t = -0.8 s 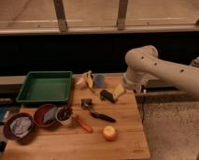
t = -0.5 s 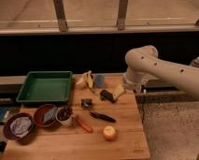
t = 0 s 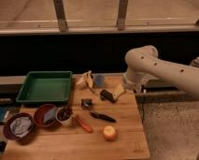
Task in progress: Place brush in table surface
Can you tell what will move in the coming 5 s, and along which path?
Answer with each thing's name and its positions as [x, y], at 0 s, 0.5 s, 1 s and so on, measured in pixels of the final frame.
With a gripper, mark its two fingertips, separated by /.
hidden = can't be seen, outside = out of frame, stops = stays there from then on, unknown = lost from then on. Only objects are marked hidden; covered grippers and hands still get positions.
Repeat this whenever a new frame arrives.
robot's right gripper: [115, 98]/[134, 92] [115, 98]/[134, 92] [115, 98]/[134, 92] [114, 98]/[133, 92] [105, 103]/[123, 94] [91, 110]/[105, 97] [89, 110]/[103, 98] [83, 114]/[96, 101] [85, 116]/[98, 104] [87, 116]/[99, 105] [83, 117]/[96, 105]

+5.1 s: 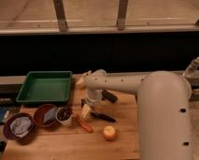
black-handled dish brush: [98, 111] [98, 111] [98, 112] [102, 107] [105, 102] [106, 98] [108, 94] [103, 100] [100, 105] [97, 108] [95, 110]
robot's right gripper: [83, 117]/[96, 106] [86, 117]/[95, 109] [90, 113]/[92, 112] [95, 107]/[96, 106] [100, 96]/[101, 95] [105, 90]/[105, 89] [102, 94]/[103, 94] [97, 101]/[98, 100] [94, 106]/[95, 106] [89, 110]/[92, 108] [85, 115]/[93, 106]

